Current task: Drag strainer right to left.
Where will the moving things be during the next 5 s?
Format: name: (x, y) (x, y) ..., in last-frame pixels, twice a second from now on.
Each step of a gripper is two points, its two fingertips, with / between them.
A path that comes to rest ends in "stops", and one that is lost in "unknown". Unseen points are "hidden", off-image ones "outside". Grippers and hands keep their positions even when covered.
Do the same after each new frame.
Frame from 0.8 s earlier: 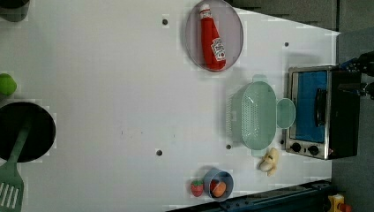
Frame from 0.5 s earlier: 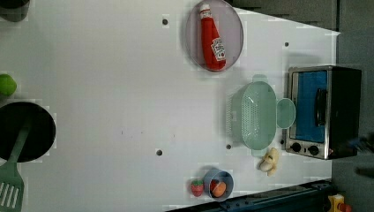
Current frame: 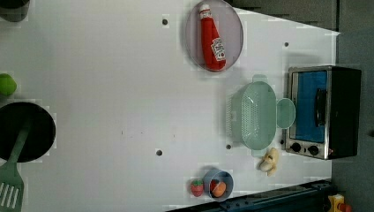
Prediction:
green oval strainer: (254, 115) (254, 115) (254, 115) (251, 115) (246, 113) (239, 115) (227, 114) (211, 110) (192, 107) (177, 108) (162, 109)
black robot gripper: outside outside (242, 97)/(243, 121) (238, 98)/(240, 123) (233, 99)/(234, 125) (223, 104)/(225, 129) (212, 101)/(214, 128) (193, 97)/(195, 125) (174, 94)/(175, 122) (158, 94)/(159, 122) (142, 93)/(144, 122)

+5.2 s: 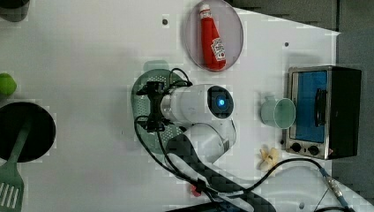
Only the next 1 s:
green oval strainer: (155, 109) (150, 112) (147, 115)
black robot gripper: (136, 93)/(137, 122) (128, 98)/(131, 127) (131, 106)/(138, 136)

